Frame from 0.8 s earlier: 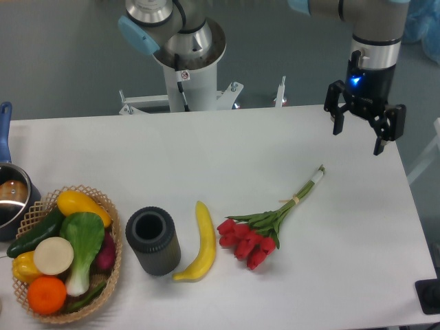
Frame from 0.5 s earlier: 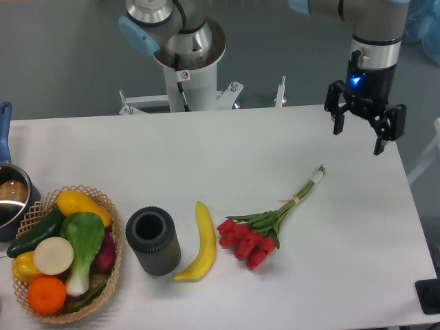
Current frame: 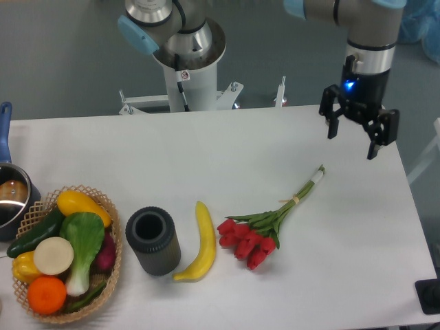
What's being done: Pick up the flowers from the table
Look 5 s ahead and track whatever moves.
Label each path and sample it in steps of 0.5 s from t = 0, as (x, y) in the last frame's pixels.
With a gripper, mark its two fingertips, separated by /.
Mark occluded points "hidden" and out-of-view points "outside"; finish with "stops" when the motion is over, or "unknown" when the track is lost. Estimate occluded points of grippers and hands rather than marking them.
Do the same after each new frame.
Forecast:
gripper: (372, 155)/(335, 136) (348, 172)/(305, 156) (328, 188)/(287, 169) (320, 199)/(281, 179) (298, 211)/(265, 188) (299, 220)/(266, 197) (300, 228)/(271, 203) (295, 229)/(267, 203) (291, 232)/(265, 207) (288, 233)/(263, 207) (287, 233)/(262, 208)

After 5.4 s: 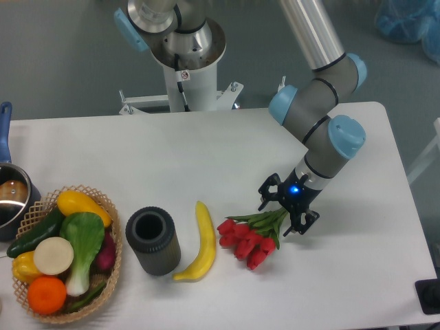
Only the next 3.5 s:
red tulip bouquet: (265, 224) (265, 225) (265, 227) (266, 226) (267, 225) (265, 219) (272, 210) (280, 202)
gripper: (284, 233)/(261, 210) (280, 232)/(264, 215) (277, 230)/(265, 218) (279, 229)/(268, 219) (284, 226)/(271, 215) (281, 224)/(266, 212) (292, 216)/(275, 204) (295, 213)/(277, 202)

